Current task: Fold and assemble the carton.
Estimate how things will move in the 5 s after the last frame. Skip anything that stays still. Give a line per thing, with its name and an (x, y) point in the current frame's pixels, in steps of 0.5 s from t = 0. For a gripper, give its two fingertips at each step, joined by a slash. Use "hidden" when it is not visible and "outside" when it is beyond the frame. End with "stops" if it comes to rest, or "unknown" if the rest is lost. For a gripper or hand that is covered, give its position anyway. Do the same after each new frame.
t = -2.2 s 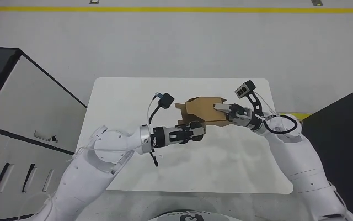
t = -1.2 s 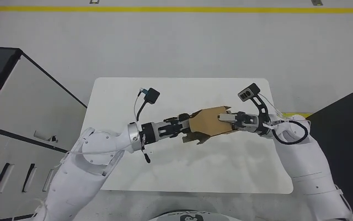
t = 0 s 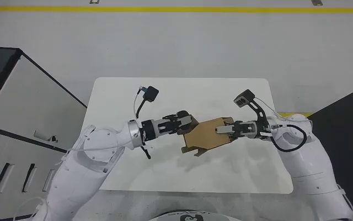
brown cardboard carton: (209, 134) (208, 133) (208, 131) (213, 123) (215, 117) (213, 119) (212, 119) (214, 115) (216, 107) (213, 111) (211, 114)
robot's left gripper: (192, 118)/(192, 118) (192, 117)/(192, 117) (189, 114)/(189, 114) (178, 109)/(178, 108) (194, 120)/(194, 120) (201, 125)/(201, 125) (199, 121)/(199, 121) (190, 116)/(190, 116) (190, 118)/(190, 118) (199, 124)/(199, 124) (202, 129)/(202, 129)
robot's right gripper: (214, 132)/(214, 132) (214, 131)/(214, 131) (216, 129)/(216, 129) (225, 119)/(225, 119) (224, 116)/(223, 116) (218, 117)/(218, 117) (217, 116)/(217, 116) (220, 113)/(219, 113) (222, 102)/(222, 102) (217, 109)/(216, 109) (215, 117)/(214, 117)

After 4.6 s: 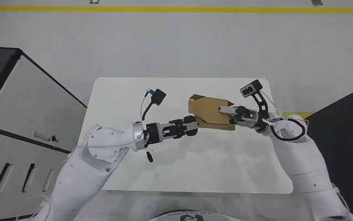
brown cardboard carton: (212, 112) (211, 115) (210, 117) (209, 120) (210, 119) (211, 117) (214, 117) (213, 122) (213, 123) (212, 123) (212, 120)
robot's left gripper: (199, 124)/(199, 124) (201, 128)/(202, 128) (201, 129)/(201, 129) (200, 128)/(200, 129) (198, 124)/(198, 124) (197, 119)/(198, 119) (192, 112)/(192, 112) (188, 104)/(188, 104) (194, 111)/(195, 111) (198, 114)/(199, 114) (195, 111)/(195, 111)
robot's right gripper: (217, 111)/(216, 111) (214, 117)/(214, 118) (213, 118)/(212, 119) (214, 118)/(213, 118) (215, 116)/(215, 116) (217, 114)/(216, 114) (220, 112)/(219, 113) (217, 120)/(217, 121) (218, 120)/(218, 120) (216, 119)/(216, 119) (217, 116)/(217, 116)

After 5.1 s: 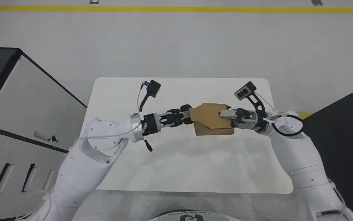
brown cardboard carton: (212, 119) (211, 120) (211, 120) (211, 118) (212, 117) (211, 119) (209, 119) (211, 117) (211, 116) (213, 112) (214, 117)
robot's left gripper: (196, 112)/(196, 112) (199, 115)/(199, 115) (199, 116)/(200, 116) (192, 112)/(192, 112) (202, 123)/(202, 123) (201, 121)/(201, 121) (201, 123)/(201, 123) (198, 119)/(198, 119) (200, 119)/(200, 119) (188, 107)/(188, 107) (193, 110)/(193, 110)
robot's right gripper: (217, 116)/(217, 116) (213, 118)/(212, 118) (213, 119)/(212, 119) (221, 108)/(221, 108) (218, 112)/(218, 112) (216, 116)/(216, 116) (214, 116)/(213, 116) (216, 112)/(216, 113) (216, 112)/(216, 112) (216, 108)/(216, 108) (212, 115)/(212, 115)

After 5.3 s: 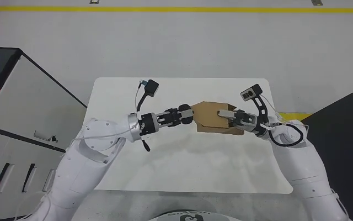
robot's left gripper: (194, 112)/(194, 112) (179, 100)/(179, 100) (181, 103)/(181, 103) (181, 105)/(181, 105) (181, 105)/(181, 105) (187, 110)/(187, 110) (198, 112)/(198, 112) (204, 113)/(204, 112) (207, 115)/(207, 115) (199, 107)/(199, 106) (201, 109)/(201, 108)
robot's right gripper: (216, 114)/(216, 115) (226, 114)/(225, 114) (225, 114)/(225, 115) (224, 114)/(224, 115) (224, 114)/(224, 115) (222, 114)/(221, 114) (222, 112)/(221, 112) (222, 113)/(221, 113) (221, 116)/(220, 116) (225, 111)/(224, 112) (224, 113)/(224, 113)

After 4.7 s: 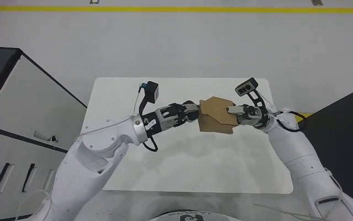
robot's left gripper: (199, 107)/(199, 107) (204, 113)/(204, 113) (208, 118)/(208, 118) (209, 118)/(210, 118) (214, 119)/(214, 119) (215, 119)/(215, 119) (214, 117)/(214, 117) (214, 116)/(214, 116) (213, 116)/(213, 115) (204, 105)/(204, 105) (203, 104)/(203, 104)
robot's right gripper: (224, 112)/(224, 112) (223, 115)/(223, 115) (223, 118)/(222, 118) (226, 118)/(226, 118) (225, 119)/(224, 119) (224, 119)/(224, 119) (226, 117)/(225, 117) (226, 115)/(225, 116) (225, 115)/(224, 116) (233, 107)/(233, 108) (222, 111)/(222, 111)

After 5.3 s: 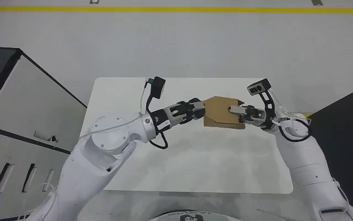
robot's left gripper: (205, 105)/(205, 105) (209, 111)/(209, 110) (209, 113)/(209, 113) (207, 111)/(207, 111) (210, 115)/(210, 114) (212, 117)/(212, 117) (216, 121)/(216, 121) (213, 116)/(213, 116) (212, 114)/(212, 114) (209, 111)/(209, 111) (203, 107)/(203, 107)
robot's right gripper: (226, 110)/(226, 111) (234, 111)/(234, 111) (231, 115)/(231, 115) (231, 115)/(231, 115) (227, 114)/(227, 114) (227, 116)/(226, 116) (224, 121)/(224, 121) (230, 118)/(230, 118) (232, 115)/(232, 115) (233, 113)/(232, 114) (234, 111)/(233, 111)

